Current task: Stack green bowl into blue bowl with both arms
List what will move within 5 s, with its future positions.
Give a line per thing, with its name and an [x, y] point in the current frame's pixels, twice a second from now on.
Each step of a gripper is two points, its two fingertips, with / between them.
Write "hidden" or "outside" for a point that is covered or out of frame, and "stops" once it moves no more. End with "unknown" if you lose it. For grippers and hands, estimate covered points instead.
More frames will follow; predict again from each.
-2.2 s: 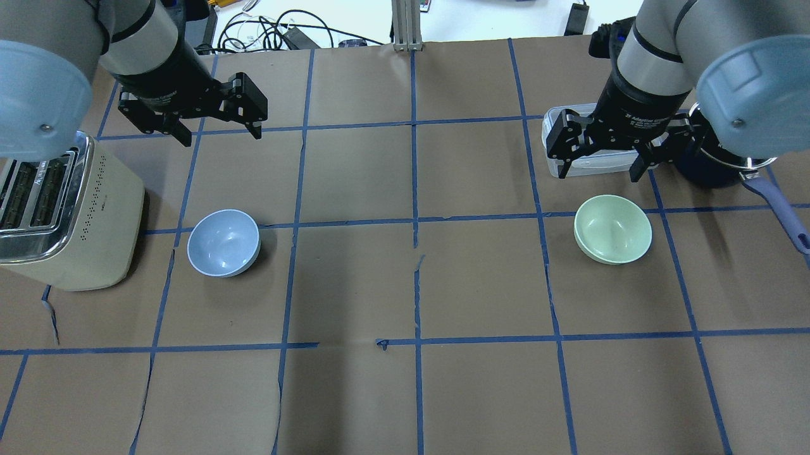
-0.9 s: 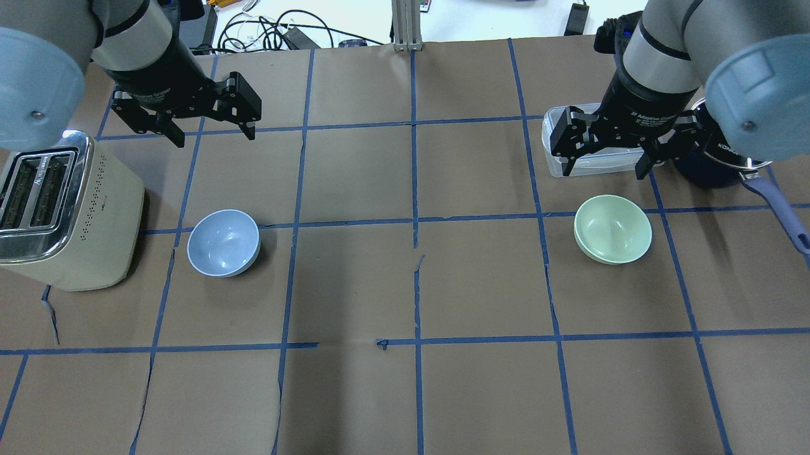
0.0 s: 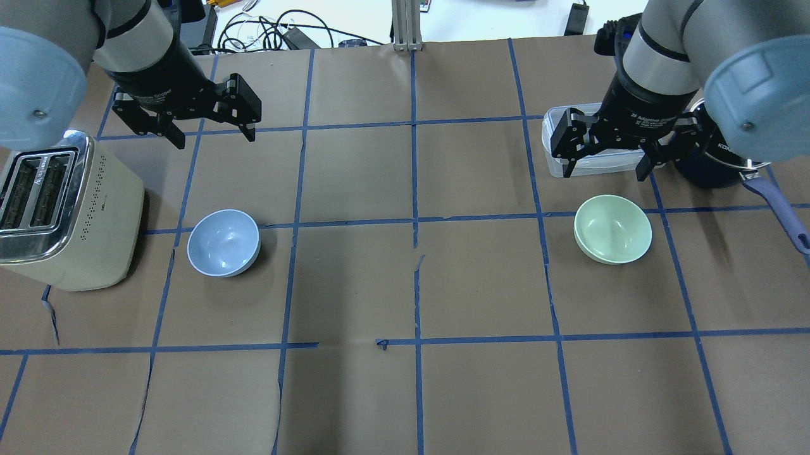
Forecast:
blue bowl: [224, 243] [224, 243] [224, 243] [224, 243] [224, 243] [224, 243] [224, 243] [227, 241] [235, 235] [242, 229] [288, 204]
robot's left gripper: [184, 146]/[249, 137] [184, 146]/[248, 138] [183, 145]/[248, 138] [183, 145]/[248, 138] [183, 146]/[248, 139] [158, 158]/[221, 150] [142, 203]/[196, 198] [159, 236]/[201, 232] [184, 250]/[212, 247] [210, 240]/[212, 240] [278, 205]/[280, 204]
robot's right gripper: [568, 172]/[635, 175] [568, 173]/[635, 176] [568, 174]/[635, 177] [572, 174]/[639, 176] [574, 174]/[641, 176] [574, 175]/[642, 176] [577, 173]/[644, 175] [617, 156]/[686, 158] [598, 164]/[657, 166] [579, 177]/[631, 172] [568, 208]/[615, 200]

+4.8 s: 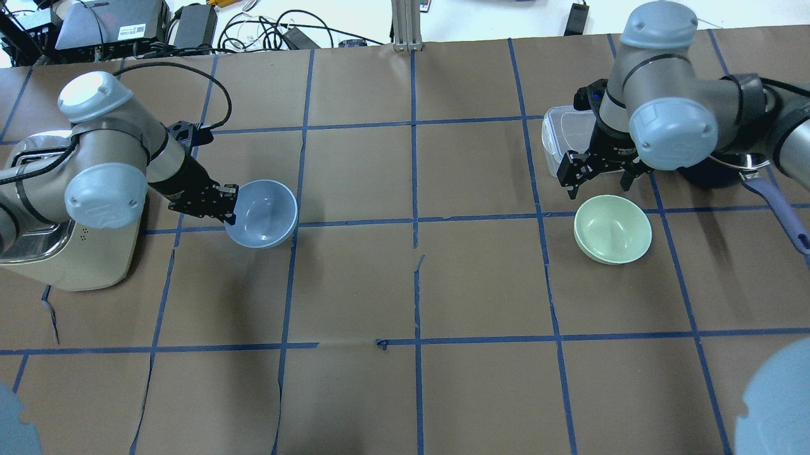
blue bowl: [261, 214] [323, 198] [397, 213] [408, 221] [416, 227] stops
green bowl: [613, 229] [613, 229] [613, 229] [617, 229] [621, 219] [596, 195] [520, 196] [454, 202] [420, 213] [417, 219] [416, 221]
robot's left gripper: [234, 221]/[236, 221] [327, 208]/[329, 207] [375, 226]/[377, 225] [386, 233]/[388, 232] [373, 212]/[397, 204] [306, 160]/[346, 154] [221, 134]/[270, 131] [203, 138]/[264, 134] stops
robot's right gripper: [574, 194]/[622, 187] [563, 215]/[608, 209] [558, 227]/[603, 222] [571, 232]/[593, 230] [585, 215]/[587, 215] [562, 175]/[564, 175] [487, 182]/[489, 183] [414, 188]/[416, 189] [392, 203]/[394, 203] [386, 210]/[388, 211] [380, 195]/[405, 203]

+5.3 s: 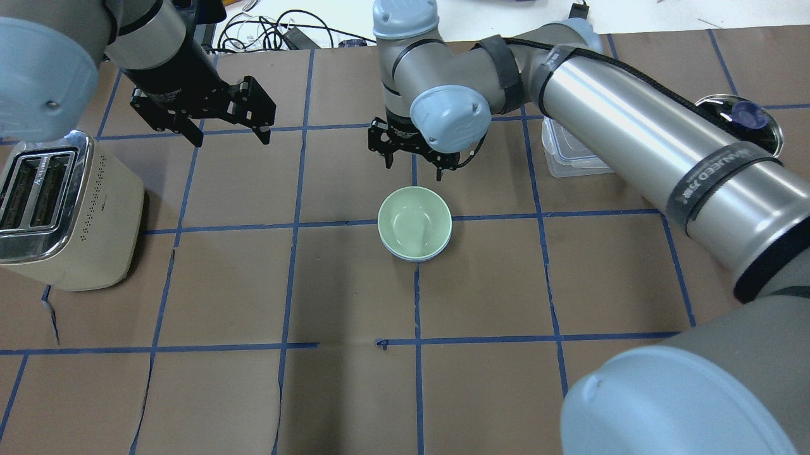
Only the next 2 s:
robot's right gripper: [396, 165]/[440, 176] [481, 105]/[532, 119] [531, 91]/[589, 100] [567, 122]/[630, 128] [570, 132]/[635, 137]

